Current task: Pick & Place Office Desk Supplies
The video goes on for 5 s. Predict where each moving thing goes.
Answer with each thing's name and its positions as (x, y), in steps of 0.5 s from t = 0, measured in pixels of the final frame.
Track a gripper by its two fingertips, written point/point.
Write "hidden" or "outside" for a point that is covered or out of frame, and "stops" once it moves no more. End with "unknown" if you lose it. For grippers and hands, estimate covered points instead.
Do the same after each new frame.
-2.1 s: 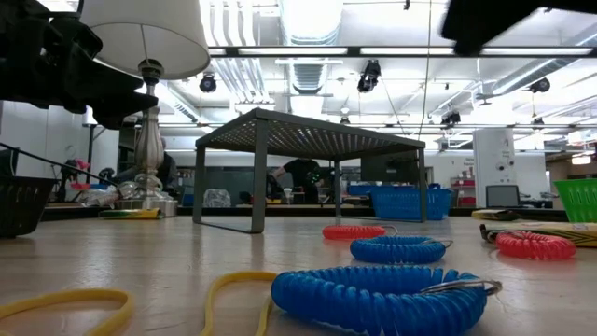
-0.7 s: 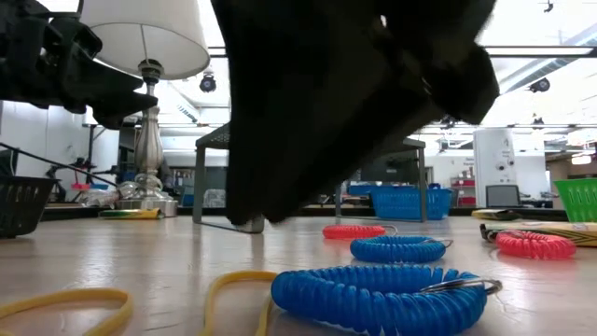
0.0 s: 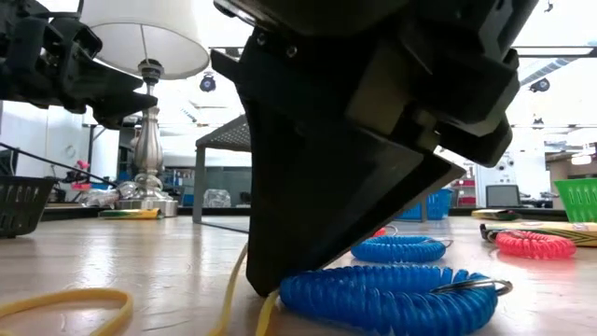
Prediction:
yellow rubber band: (244, 302) (247, 302) (243, 307) (240, 310) (240, 310) (240, 310) (241, 304) (225, 258) (233, 101) (394, 57) (388, 23)
yellow rubber band: (58, 317) (58, 317) (58, 317) (58, 317) (58, 317) (58, 317) (58, 317) (60, 312) (70, 291) hidden hidden
robot's right gripper: (267, 294)/(289, 286) (274, 294)/(287, 289) (242, 283)/(277, 274) (236, 249)/(271, 245) (254, 266)/(289, 261) (267, 287)/(289, 283) (276, 287)/(276, 287) (247, 207)/(247, 207) outside outside outside

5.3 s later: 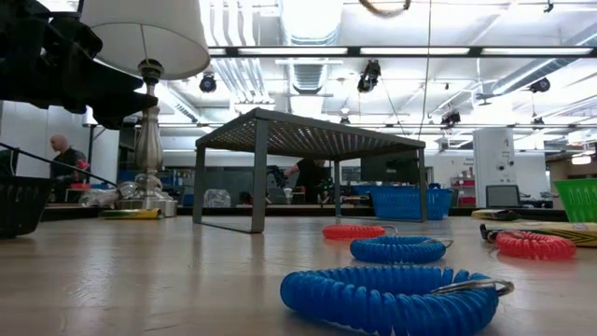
yellow rubber band: (384, 3) (512, 30) hidden hidden hidden hidden hidden hidden hidden hidden hidden

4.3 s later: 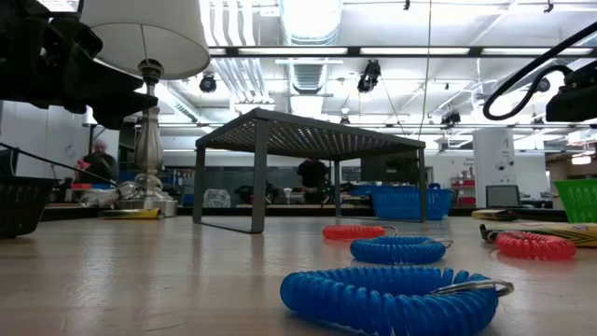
robot's right gripper: outside outside (565, 121)/(581, 122) (494, 74)/(503, 79) (458, 49)/(466, 50) (465, 79)/(476, 78) (457, 91)/(468, 89) (464, 123)/(477, 122) (467, 140)/(479, 139) (473, 165)/(490, 162) (468, 173)/(486, 171)

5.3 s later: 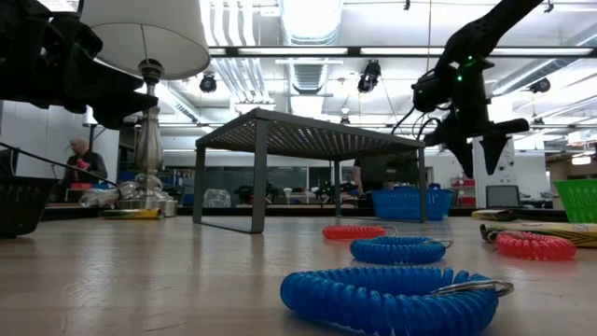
flat yellow and green box: (494, 215) (494, 215) (494, 215) (494, 215) (494, 215) (494, 215) (491, 216) (485, 217) stops
robot's right gripper: (470, 178)/(489, 175) (475, 189)/(494, 185) (477, 195)/(499, 191) (489, 187)/(514, 183) (494, 208)/(518, 204) (489, 212)/(512, 209) (480, 214)/(503, 212) (472, 214)/(496, 213) (470, 201)/(493, 200) (474, 215)/(497, 215) (472, 223)/(496, 223)

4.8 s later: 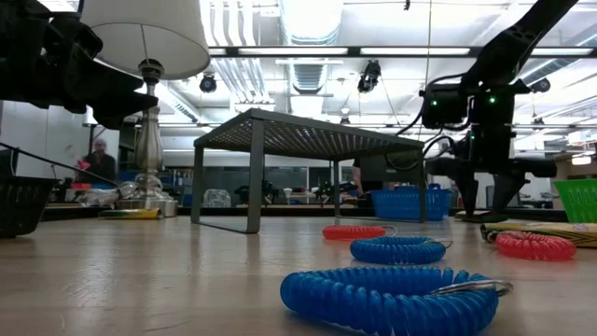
flat yellow and green box: (480, 217) (479, 217) (478, 212) (474, 196) (468, 164) (441, 138) (430, 150) (423, 172) (417, 191) (419, 201) hidden
robot's right gripper: (469, 217)/(492, 218) (474, 224)/(496, 225) (477, 223)/(492, 224) (476, 201)/(490, 203) (464, 164)/(475, 169) (433, 133)/(443, 138) (416, 147)/(426, 148) (422, 177)/(432, 177) (417, 194)/(426, 194) (419, 202)/(428, 201) (418, 202)/(430, 201)

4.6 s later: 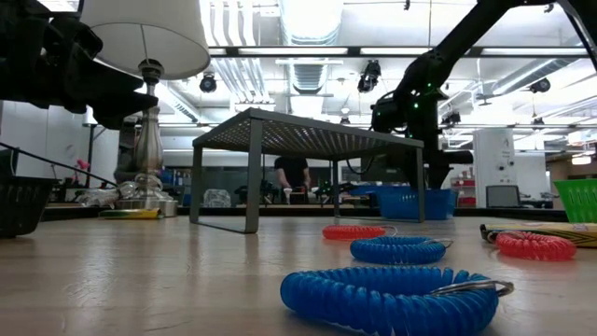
robot's right gripper: (419, 202)/(429, 201) (418, 202)/(430, 201) (415, 202)/(432, 200) (416, 190)/(433, 189) (410, 155)/(427, 157) (418, 138)/(434, 141) (428, 137)/(443, 142) (428, 134)/(442, 138) (418, 119)/(424, 130) (440, 103)/(445, 123) (486, 124)/(493, 141)

